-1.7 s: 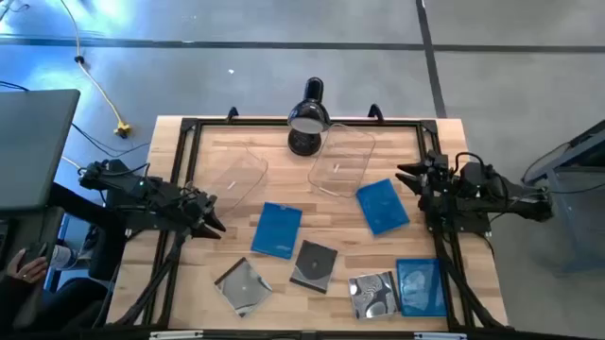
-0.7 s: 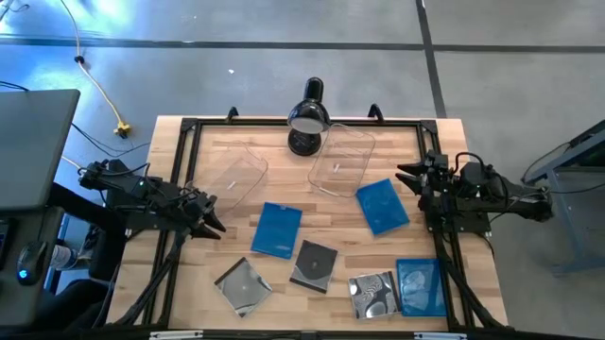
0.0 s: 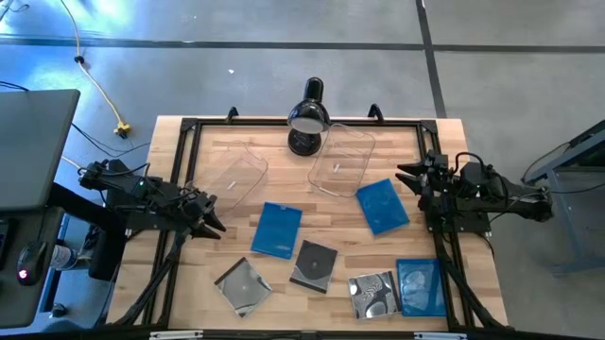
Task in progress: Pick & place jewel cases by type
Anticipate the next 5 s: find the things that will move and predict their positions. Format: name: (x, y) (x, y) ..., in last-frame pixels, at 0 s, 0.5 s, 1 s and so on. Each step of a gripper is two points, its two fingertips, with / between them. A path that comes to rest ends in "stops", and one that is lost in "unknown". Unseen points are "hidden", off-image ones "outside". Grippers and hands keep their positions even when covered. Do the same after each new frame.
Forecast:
robot's left gripper: (225, 232)/(220, 239) (225, 232)/(220, 239) (224, 233)/(220, 239) (224, 233)/(220, 239) (224, 233)/(220, 239) (225, 232)/(220, 239) (225, 232)/(220, 239) (224, 234)/(219, 240) (225, 231)/(220, 237) (230, 221)/(226, 228) (234, 208)/(232, 214)

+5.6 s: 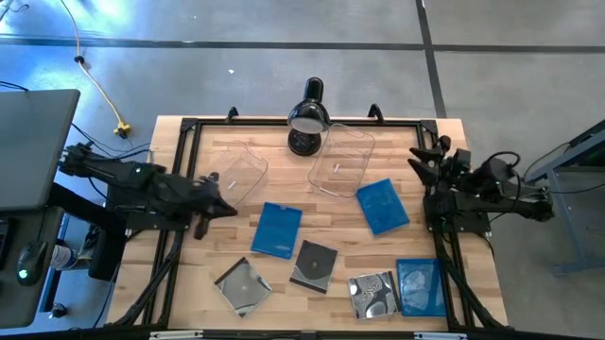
robot's left gripper: (238, 215)/(238, 215) (232, 238)/(232, 238) (226, 254)/(226, 254) (237, 248)/(238, 250) (227, 223)/(232, 230) (244, 237)/(249, 243) (251, 233)/(256, 236) (250, 235)/(256, 236) (254, 240)/(261, 240) stops
robot's right gripper: (407, 160)/(408, 150) (354, 191)/(353, 181) (326, 217)/(324, 206) (315, 235)/(312, 225) (300, 241)/(296, 231) (299, 239)/(295, 231) (300, 234)/(295, 226) (301, 232)/(296, 224) (302, 226)/(296, 219) (306, 213)/(301, 206) (305, 212)/(300, 204)

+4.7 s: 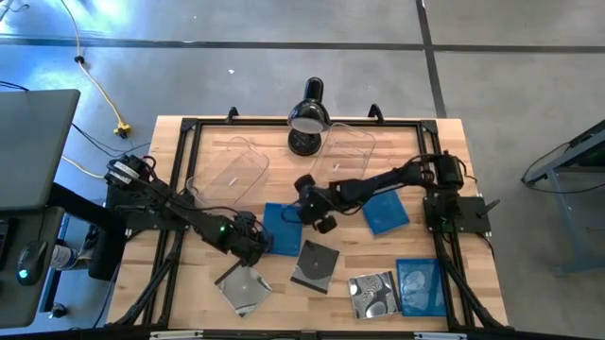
blue plastic disc case: (282, 230) (282, 230) (283, 234) (284, 241) (285, 247) (283, 250) (282, 252) (282, 252) (281, 252) (279, 251) (278, 246)
robot's left gripper: (257, 240)/(263, 241) (258, 240)/(264, 243) (256, 247)/(261, 251) (260, 247)/(263, 254) (261, 247)/(265, 253) (260, 254)/(262, 260) (256, 258)/(258, 270) (256, 263)/(262, 274) (252, 262)/(256, 275) (249, 260)/(253, 274) (253, 257)/(254, 262)
robot's right gripper: (303, 211)/(299, 203) (307, 214)/(302, 207) (310, 217)/(305, 209) (307, 221)/(302, 213) (312, 234)/(308, 225) (311, 235)/(307, 227) (311, 236)/(307, 228) (308, 236)/(304, 228) (307, 236)/(303, 228) (306, 236)/(301, 228) (303, 234)/(300, 226)

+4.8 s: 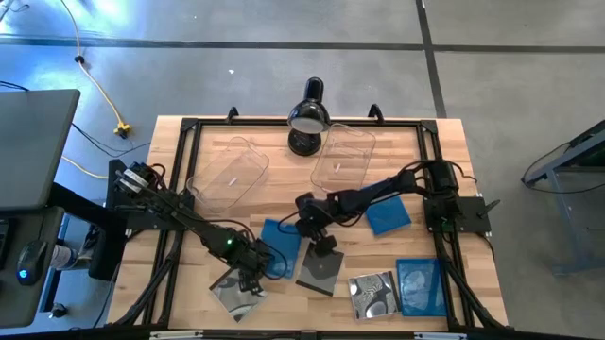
blue plastic disc case: (279, 248) (278, 242) (278, 240) (279, 236) (280, 231) (281, 225) (283, 218) (283, 214) stops
robot's left gripper: (252, 258)/(254, 267) (254, 256)/(255, 260) (254, 252)/(255, 256) (255, 250)/(257, 254) (256, 245)/(258, 249) (258, 239)/(260, 243) (262, 229)/(263, 233) (272, 226)/(273, 230) (280, 220)/(281, 228) (280, 215)/(281, 227) (278, 213)/(278, 224)
robot's right gripper: (303, 236)/(299, 227) (302, 230)/(300, 224) (301, 227)/(300, 223) (304, 223)/(302, 219) (304, 221)/(302, 214) (302, 223)/(298, 213) (301, 224)/(298, 214) (301, 220)/(298, 210) (293, 226)/(290, 216) (293, 222)/(290, 212) (289, 220)/(286, 209)

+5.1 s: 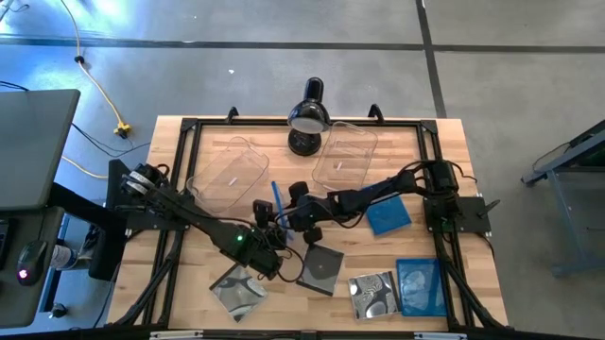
blue plastic disc case: (282, 211) (278, 215) (275, 220) (272, 218) (267, 209) (261, 200) (258, 185) (243, 170) (221, 177) (223, 180) (225, 182)
robot's left gripper: (278, 213)/(278, 224) (279, 212)/(278, 223) (279, 222)/(274, 231) (276, 227)/(275, 229) (275, 222)/(274, 223) (262, 205)/(262, 206) (261, 185)/(262, 186) (246, 165)/(247, 166) (221, 167)/(222, 168) (227, 168)/(232, 174) (245, 172)/(250, 178)
robot's right gripper: (288, 220)/(285, 209) (287, 221)/(283, 211) (283, 222)/(280, 212) (283, 218)/(280, 207) (291, 188)/(290, 178) (314, 178)/(315, 165) (316, 195)/(316, 181) (317, 200)/(316, 186) stops

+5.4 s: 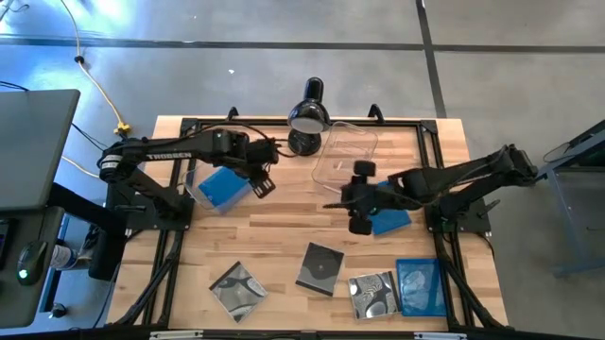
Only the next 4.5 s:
blue plastic disc case: (385, 208) (384, 210) (383, 211) (378, 216) (366, 226) (354, 235) stops
robot's left gripper: (259, 171)/(264, 178) (287, 184)/(290, 193) (284, 189)/(286, 197) (283, 189)/(286, 198) (299, 209)/(300, 217) (317, 219)/(320, 226) (302, 212)/(304, 219) (319, 218)/(321, 224) (317, 221)/(320, 226) (318, 226)/(321, 230)
robot's right gripper: (339, 203)/(340, 191) (374, 211)/(379, 201) (381, 217)/(387, 208) (366, 239)/(369, 230) (352, 257)/(353, 248) (373, 248)/(376, 238) (387, 243)/(393, 234) (382, 245)/(388, 236) (376, 247)/(382, 240) (375, 247)/(381, 241)

